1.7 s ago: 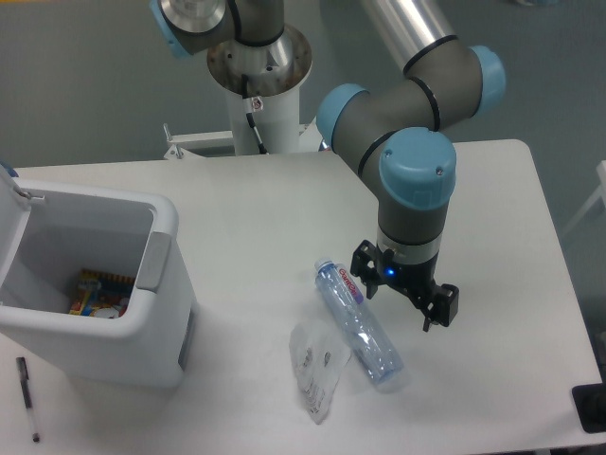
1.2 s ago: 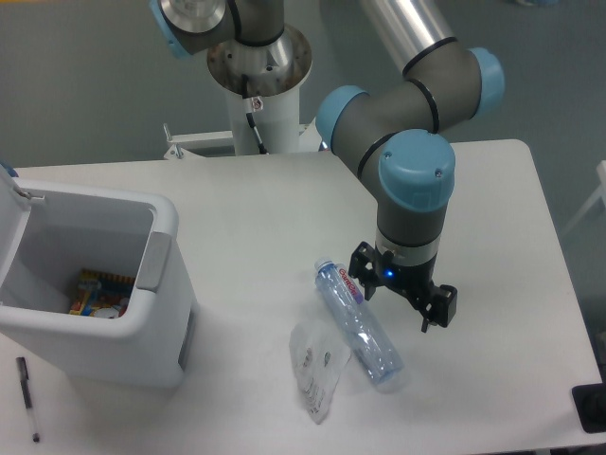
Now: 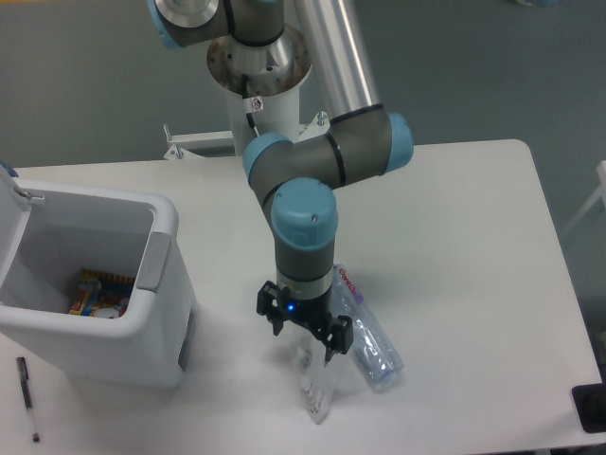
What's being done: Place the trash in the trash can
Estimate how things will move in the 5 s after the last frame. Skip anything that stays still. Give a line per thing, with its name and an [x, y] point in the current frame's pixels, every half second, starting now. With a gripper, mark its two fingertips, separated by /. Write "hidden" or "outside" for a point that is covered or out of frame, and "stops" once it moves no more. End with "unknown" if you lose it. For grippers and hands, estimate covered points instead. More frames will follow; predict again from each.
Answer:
white plastic wrapper: [318, 368] [314, 373] [310, 378] [303, 387] [292, 397] [275, 386] [213, 349] [131, 296] [91, 264] [110, 284] [110, 284]
gripper: [328, 354]/[279, 331] [322, 365]/[276, 343] [312, 375]/[293, 368] [304, 377]/[301, 376] [303, 397]/[300, 396] [299, 379]/[295, 378] [249, 339]/[243, 337] [132, 273]/[126, 270] [118, 233]/[57, 200] [129, 248]/[58, 206] [276, 298]/[204, 271]

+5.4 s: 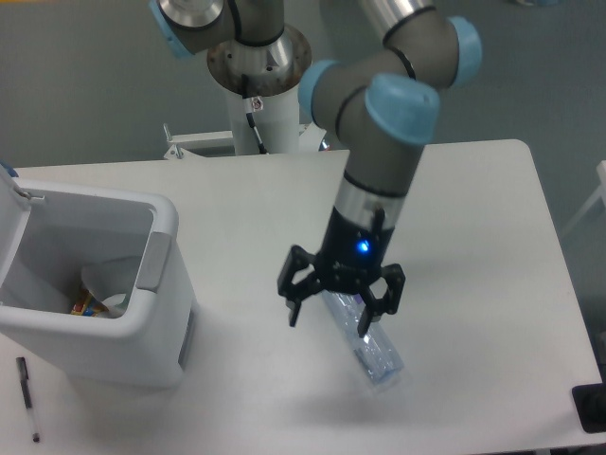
clear plastic bottle: [359, 325] [359, 325] [359, 325] [359, 325] [356, 325] hidden hidden hidden hidden [330, 336] [279, 331]
gripper: [363, 335]/[298, 325] [372, 329]/[316, 328] [395, 343]/[341, 352] [403, 350]/[351, 364] [406, 355]/[356, 373] [400, 352]/[351, 369] [395, 354]/[358, 367] [391, 367]/[365, 377] [380, 373]/[353, 382] [362, 378]/[330, 384] [334, 388]/[295, 386]

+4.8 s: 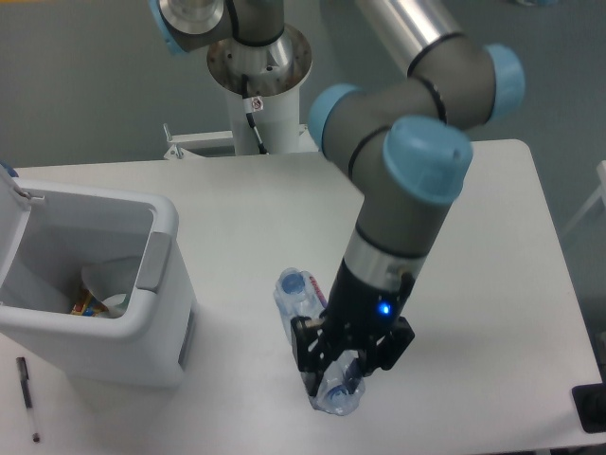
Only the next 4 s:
clear plastic bottle: [317, 341] [232, 318] [147, 294] [62, 271] [66, 280] [104, 271] [134, 264] stops
gripper: [346, 388]/[310, 389] [316, 388]/[273, 381] [198, 352]/[144, 327] [43, 316]/outside [67, 323]/outside [115, 334]/[41, 285] [303, 357]/[228, 327] [388, 361]/[318, 348] [427, 322]/[365, 298]

